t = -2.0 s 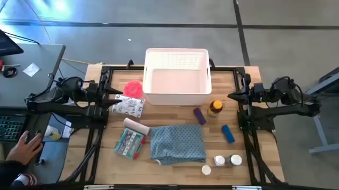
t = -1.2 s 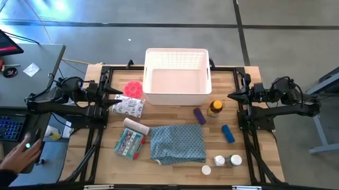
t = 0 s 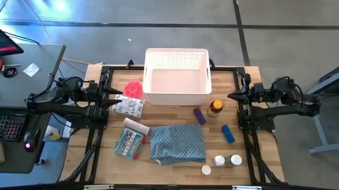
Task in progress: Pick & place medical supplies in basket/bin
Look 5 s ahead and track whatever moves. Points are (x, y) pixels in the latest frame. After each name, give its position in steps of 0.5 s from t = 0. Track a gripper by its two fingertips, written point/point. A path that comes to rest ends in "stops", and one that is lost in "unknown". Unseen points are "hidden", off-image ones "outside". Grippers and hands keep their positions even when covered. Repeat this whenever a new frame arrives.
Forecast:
robot's left gripper: (124, 93)/(123, 101) (124, 93)/(123, 101) (125, 94)/(124, 101) (131, 89)/(131, 91) (137, 92)/(138, 93) (144, 84)/(143, 85) (134, 79)/(134, 82) (125, 66)/(127, 71) (126, 65)/(128, 69) (126, 67)/(128, 72) (126, 69)/(128, 73)
robot's right gripper: (226, 96)/(226, 96) (226, 96)/(226, 96) (226, 94)/(226, 94) (226, 87)/(226, 87) (226, 88)/(226, 88) (226, 85)/(226, 85) (210, 99)/(210, 99) (206, 98)/(206, 98) (222, 97)/(223, 96) (216, 108)/(219, 100) (214, 107)/(219, 100)

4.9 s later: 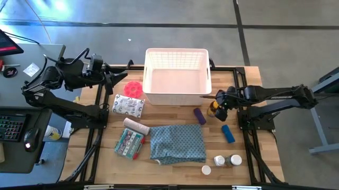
amber bottle with yellow cap: (215, 109) (215, 109) (214, 110) (215, 109) (218, 97) (200, 77) (180, 74) (159, 70) (159, 67) (158, 75) (157, 75)
robot's left gripper: (126, 69)/(128, 73) (126, 71)/(129, 75) (127, 73)/(129, 78) (127, 74)/(129, 79) (127, 73)/(129, 78) (127, 72)/(129, 76) (130, 72)/(132, 77) (134, 79)/(136, 83) stops
robot's right gripper: (215, 109)/(220, 101) (212, 109)/(217, 102) (212, 109)/(216, 102) (215, 110)/(219, 105) (223, 90)/(228, 86) (197, 72)/(202, 66) (165, 66)/(169, 61) (159, 69)/(163, 65) (156, 65)/(161, 61) (158, 68)/(164, 62) (160, 79)/(165, 74)

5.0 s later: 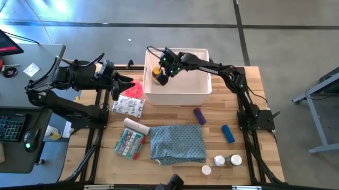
robot's left gripper: (134, 79)/(136, 83) (133, 81)/(136, 85) (133, 83)/(135, 88) (133, 83)/(135, 87) (135, 80)/(137, 85) (135, 79)/(137, 85) (131, 86)/(133, 91) (130, 89)/(131, 95) (132, 86)/(134, 90) (146, 85)/(149, 88) (159, 87)/(161, 92)
robot's right gripper: (160, 79)/(165, 74) (161, 80)/(164, 79) (159, 70)/(160, 70) (159, 72)/(159, 72) (163, 66)/(163, 66) (186, 84)/(186, 84) (195, 105)/(196, 104) (213, 127)/(215, 125) (227, 146)/(228, 143) (231, 153)/(232, 145) (238, 157)/(239, 149)

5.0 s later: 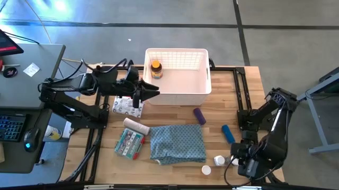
green bottle with white cap: (233, 160) (233, 160) (233, 160) (233, 160) (233, 160) (231, 159) (223, 146) (208, 121) (194, 102) (180, 82) (171, 70)
robot's left gripper: (159, 87)/(161, 92) (159, 89)/(160, 94) (158, 92)/(159, 97) (158, 93)/(159, 97) (158, 94)/(159, 98) (157, 95)/(158, 99) (157, 95)/(157, 99) (148, 82)/(147, 87) (137, 76)/(136, 82) (120, 73)/(120, 79) (118, 60)/(120, 65)
robot's right gripper: (238, 157)/(239, 149) (236, 166)/(239, 155) (234, 162)/(238, 151) (234, 167)/(237, 156) (233, 165)/(237, 155) (231, 162)/(235, 155) (232, 153)/(236, 146) (203, 108)/(208, 103) (171, 76)/(177, 71) (172, 69)/(178, 65) (170, 69)/(176, 66)

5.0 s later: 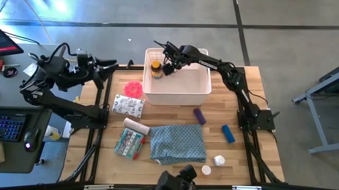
robot's left gripper: (118, 60)/(120, 65) (115, 57)/(118, 61) (115, 57)/(118, 60) (116, 58)/(119, 61) (117, 60)/(119, 63) (115, 60)/(118, 63) (115, 60)/(118, 63) (115, 62)/(118, 65) (116, 64)/(119, 67) (116, 64)/(119, 66) (116, 69)/(120, 72)
robot's right gripper: (170, 69)/(176, 66) (168, 71)/(174, 67) (168, 71)/(174, 67) (167, 73)/(172, 68) (165, 74)/(172, 68) (169, 74)/(176, 69) (168, 86)/(174, 82) (168, 80)/(173, 77) (167, 71)/(172, 69) (166, 73)/(171, 71) (168, 75)/(173, 73)

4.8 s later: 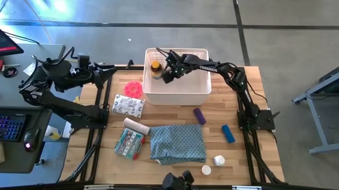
robot's left gripper: (116, 66)/(119, 69) (116, 73)/(119, 76) (109, 83)/(113, 86) (111, 94)/(115, 96) (118, 100)/(118, 100) (114, 98)/(121, 99) (116, 100)/(126, 100) (116, 97)/(124, 97) (116, 103)/(124, 103) (118, 103)/(125, 102) (122, 101)/(122, 101)
robot's right gripper: (168, 79)/(172, 77) (169, 67)/(174, 65) (169, 65)/(173, 64) (163, 85)/(166, 82) (163, 108)/(165, 103) (163, 117)/(164, 111) (163, 113)/(165, 107) (162, 100)/(164, 94) (162, 99)/(165, 93) stops

